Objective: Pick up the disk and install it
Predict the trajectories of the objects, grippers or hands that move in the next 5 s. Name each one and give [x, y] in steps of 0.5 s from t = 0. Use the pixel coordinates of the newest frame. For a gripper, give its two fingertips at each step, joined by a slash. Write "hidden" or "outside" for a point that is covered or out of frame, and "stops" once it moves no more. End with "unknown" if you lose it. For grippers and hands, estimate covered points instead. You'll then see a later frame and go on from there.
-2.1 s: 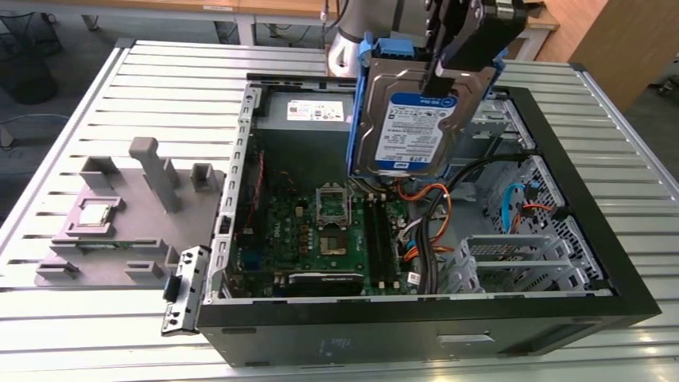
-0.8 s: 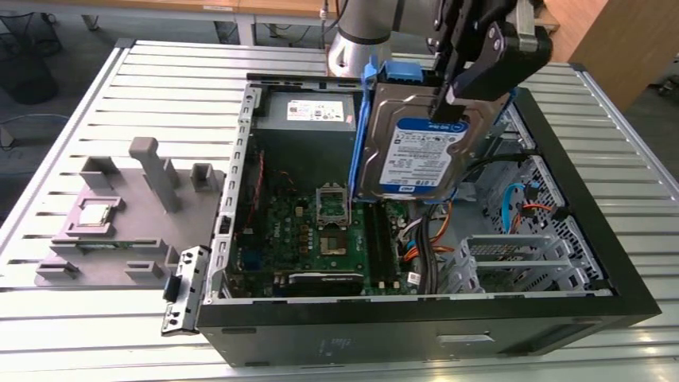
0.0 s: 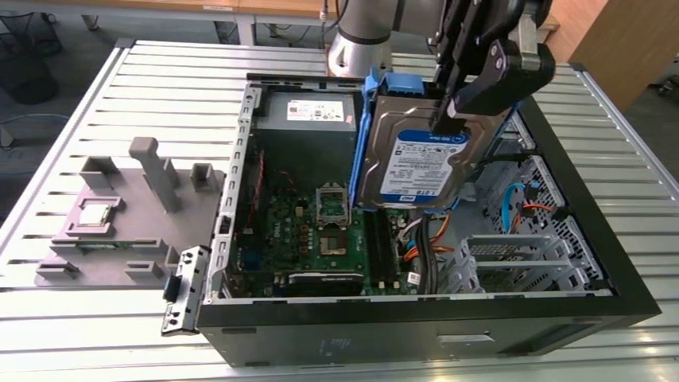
hard disk in blue caddy: [428, 150] [439, 152] [449, 155] [460, 158] [475, 159] [491, 160] [506, 161] [515, 166] [523, 171] [531, 177] [538, 182]
gripper: [435, 108]/[440, 129] [443, 111]/[448, 133] [455, 114]/[461, 136] [469, 116]/[476, 138] [487, 118]/[494, 140] [504, 120]/[512, 142] [520, 121]/[529, 143] [535, 122]/[544, 143] [541, 127]/[551, 149] [548, 136]/[558, 159] [555, 145]/[566, 169]

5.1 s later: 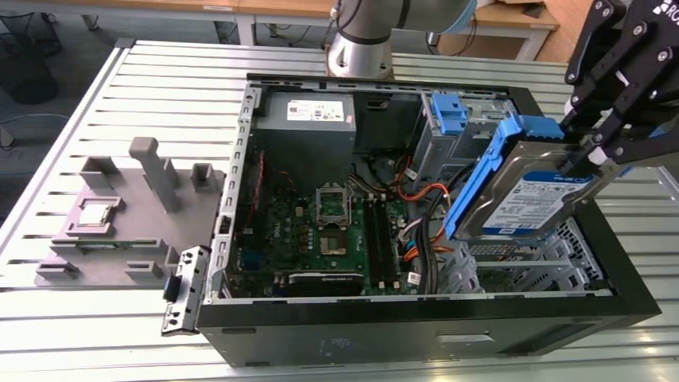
hard disk in blue caddy: [540, 184] [549, 187] [559, 189] [568, 192] [574, 195] [573, 196] [572, 197] [570, 200] [568, 202] stops
gripper: [557, 146]/[568, 170] [570, 150]/[582, 174] [585, 152]/[597, 177] [599, 156]/[612, 180] [599, 158]/[612, 183] [597, 158]/[611, 183] [596, 161]/[610, 185] [595, 162]/[608, 187] [593, 164]/[607, 188] stops

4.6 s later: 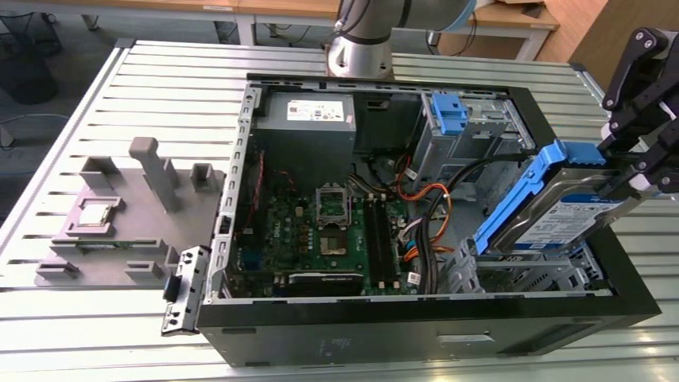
hard disk in blue caddy: [565, 205] [565, 205] [565, 205] [564, 206] [563, 206] [563, 206] [561, 207] [560, 208] [559, 209] [558, 210] [555, 214]
gripper: [591, 167]/[604, 192] [591, 167]/[604, 192] [589, 169]/[602, 193] [589, 169]/[602, 193] [589, 168]/[602, 193] [587, 170]/[601, 194] [586, 171]/[599, 196] [585, 172]/[598, 196] [583, 174]/[596, 198] [582, 175]/[595, 199] [577, 181]/[589, 205]

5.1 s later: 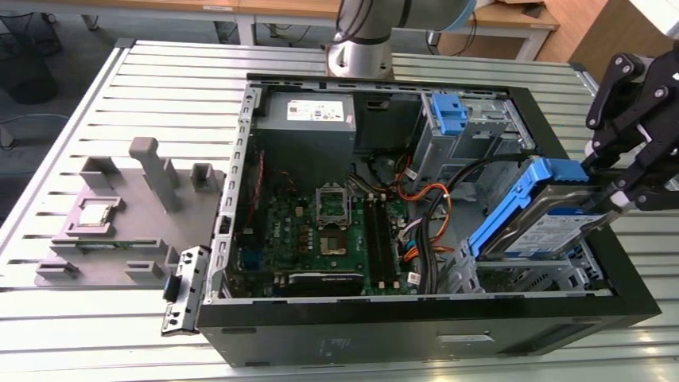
hard disk in blue caddy: [554, 215] [549, 221] [545, 225] [543, 228] [540, 230] [537, 233] [533, 238] [529, 242] [525, 246] stops
gripper: [576, 183]/[588, 207] [570, 189]/[581, 213] [565, 196]/[576, 219] [564, 196]/[576, 220] [562, 199]/[573, 223] [557, 205]/[567, 228] [552, 211]/[562, 234] [548, 218]/[557, 240] [543, 223]/[553, 246] stops

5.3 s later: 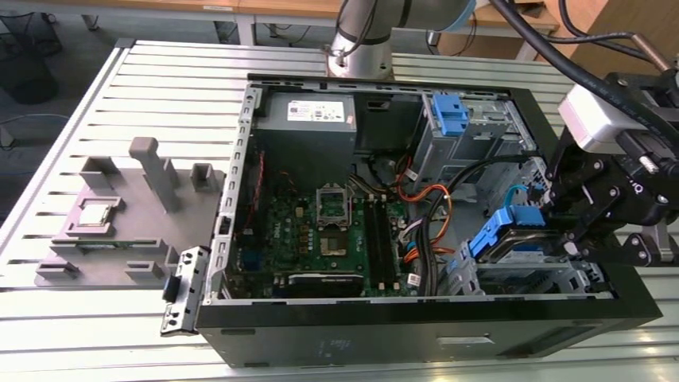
hard disk in blue caddy: [522, 248] [522, 248] [522, 248] [523, 248] [523, 248] [525, 247] [528, 244] [534, 239] [521, 251] [501, 271] [501, 271]
gripper: [541, 225]/[550, 249] [540, 223]/[552, 252] [540, 223]/[552, 252] [541, 226]/[550, 249] [541, 226]/[550, 249] [541, 225]/[551, 248] [549, 218]/[559, 241] [557, 210]/[568, 233] [557, 206]/[571, 235] stops

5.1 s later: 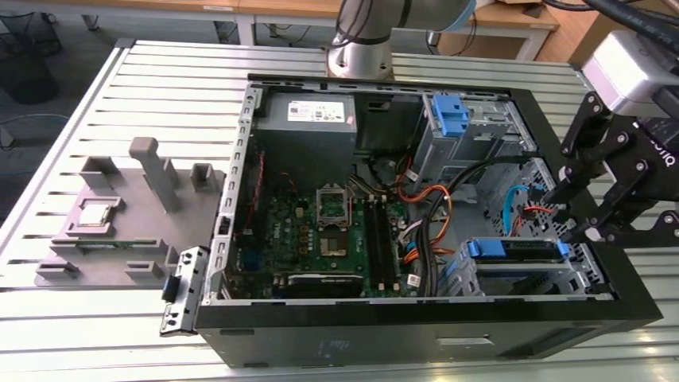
gripper: [553, 202]/[569, 238] [552, 203]/[567, 239] [549, 204]/[564, 240] [548, 205]/[563, 240] [545, 207]/[560, 242] [538, 204]/[552, 237] stops

